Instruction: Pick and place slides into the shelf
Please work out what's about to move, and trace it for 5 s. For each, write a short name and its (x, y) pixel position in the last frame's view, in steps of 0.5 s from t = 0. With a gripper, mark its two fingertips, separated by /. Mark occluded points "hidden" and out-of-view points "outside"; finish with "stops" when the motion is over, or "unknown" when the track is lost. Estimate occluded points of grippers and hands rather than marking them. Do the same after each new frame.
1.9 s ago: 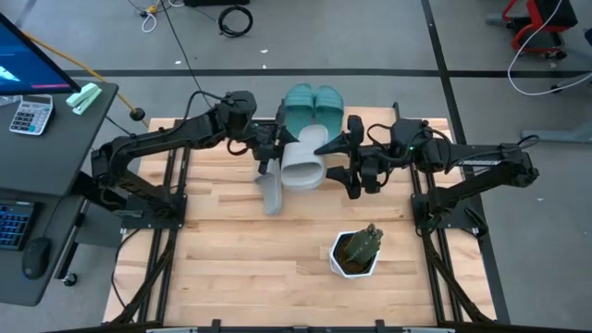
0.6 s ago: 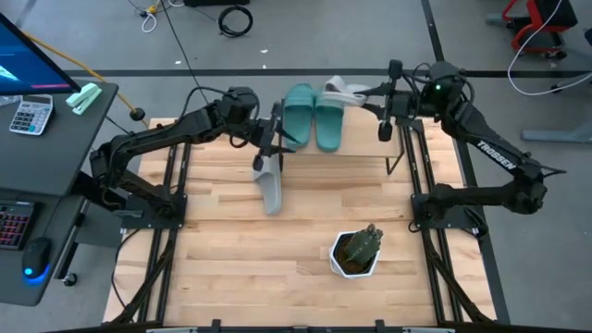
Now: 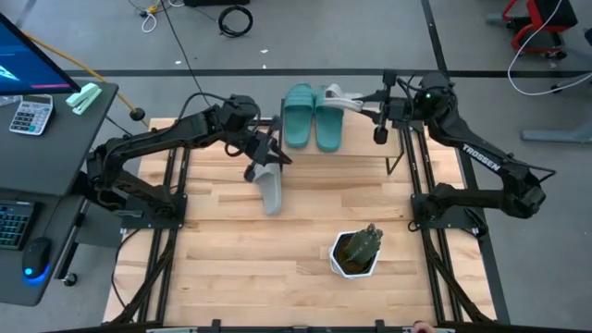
light grey slide: (343, 98) (346, 99) (349, 96) (350, 96) (351, 97) (353, 100) (352, 105) stops
robot's left gripper: (292, 162)/(291, 163) (295, 144)/(295, 145) (289, 121)/(289, 122) (275, 122)/(275, 123) stops
robot's right gripper: (351, 107)/(352, 100) (354, 107)/(355, 101) (357, 105)/(358, 99) (357, 103)/(358, 97) (358, 101)/(359, 96) (361, 104)/(361, 98) (361, 108)/(361, 103) (361, 108)/(361, 102) (359, 111)/(358, 105) (359, 113)/(358, 104) (358, 120)/(356, 103)

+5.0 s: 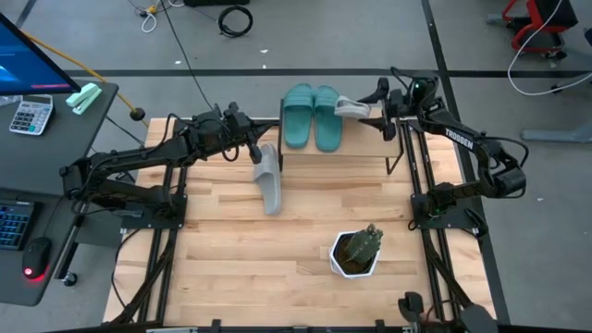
light grey slide: (352, 108) (353, 114) (351, 122) (350, 123) (350, 124) (348, 130) (349, 129) (352, 127) (354, 125) (359, 128) (361, 131)
robot's right gripper: (358, 120)/(356, 103) (360, 123)/(358, 107) (357, 131)/(354, 115) (356, 136)/(354, 122) (355, 135)/(354, 123) (354, 138)/(352, 121) (353, 134)/(354, 117) (356, 135)/(357, 118) (364, 130)/(365, 115) (372, 133)/(373, 117) (375, 136)/(376, 121)

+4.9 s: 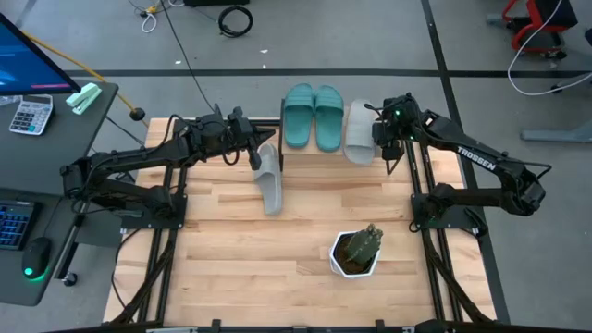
robot's left gripper: (275, 131)/(276, 132) (275, 131)/(276, 132) (275, 138)/(275, 140) (277, 156)/(277, 156) stops
robot's right gripper: (375, 136)/(376, 121) (379, 132)/(380, 117) (376, 120)/(381, 105) (364, 128)/(367, 116) (360, 130)/(362, 121) (360, 132)/(361, 124) (360, 130)/(361, 126) (360, 128)/(360, 128) (356, 129)/(356, 129) (360, 127)/(360, 127) (362, 128)/(362, 128)

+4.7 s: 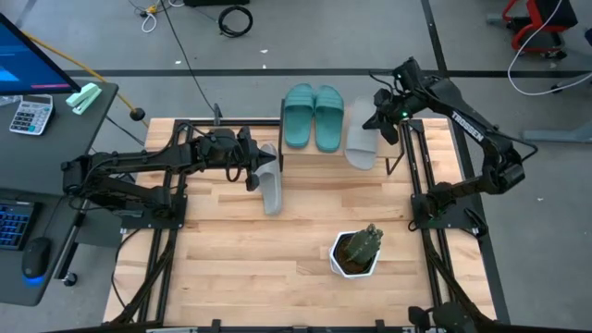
robot's left gripper: (276, 157)/(276, 158) (276, 158)/(276, 158) (276, 158)/(276, 158) (276, 158)/(276, 158) (276, 158)/(276, 158) (276, 157)/(276, 158) (275, 157)/(276, 159) (275, 157)/(276, 159) (273, 169)/(273, 170) (267, 188)/(267, 189) (262, 192)/(262, 193)
robot's right gripper: (363, 127)/(363, 127) (360, 127)/(360, 127) (359, 128)/(359, 128) (358, 127)/(358, 127) (357, 131)/(357, 131) (356, 129)/(356, 129) (352, 132)/(352, 132) (352, 130)/(352, 126) (349, 115)/(349, 109) (342, 154)/(340, 150) (337, 164)/(334, 159)

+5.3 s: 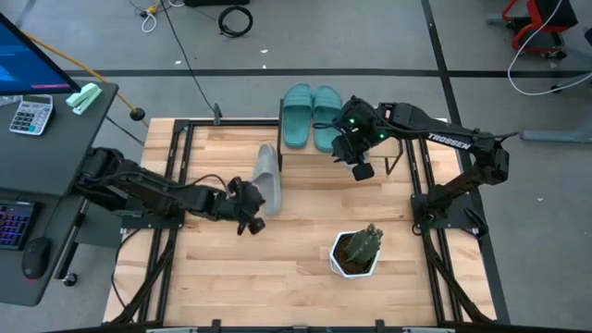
light grey slide: (268, 179) (268, 179) (268, 179) (268, 179) (268, 179) (268, 179) (268, 179) (268, 179) (268, 179) (267, 177) (239, 169)
robot's left gripper: (265, 201)/(265, 201) (265, 212)/(267, 215) (271, 209)/(279, 219) (280, 208)/(289, 217) (278, 210)/(285, 218) (277, 224)/(280, 229) (277, 239)/(278, 241) (269, 221)/(275, 227) (266, 208)/(280, 220) (268, 203)/(275, 208) (237, 199)/(240, 201)

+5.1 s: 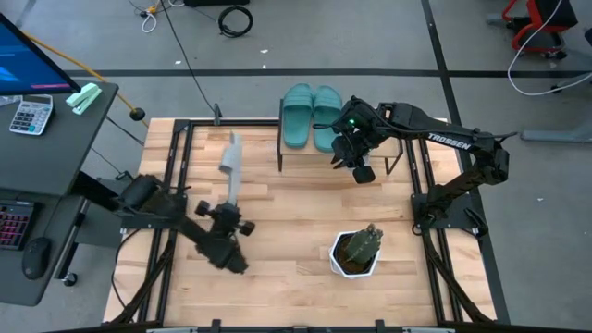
light grey slide: (232, 166) (253, 166) (257, 178) (261, 190) (270, 195) (295, 203) (334, 213) (333, 185) (330, 179) (327, 175) (324, 173)
robot's left gripper: (232, 197)/(236, 199) (243, 194)/(247, 197) (242, 201)/(246, 204) (244, 211)/(247, 214) (249, 217)/(252, 221) (262, 219)/(264, 223) (295, 212)/(296, 216) (291, 184)/(291, 188) (286, 174)/(286, 179) (291, 166)/(290, 170) (284, 159)/(283, 164)
robot's right gripper: (335, 169)/(333, 164) (330, 173)/(328, 168) (322, 156)/(318, 147) (320, 162)/(314, 148) (322, 172)/(315, 158) (354, 184)/(345, 170) (392, 192)/(384, 177) (395, 188)/(388, 175) (392, 186)/(386, 173) (386, 183)/(380, 170) (390, 165)/(386, 152)

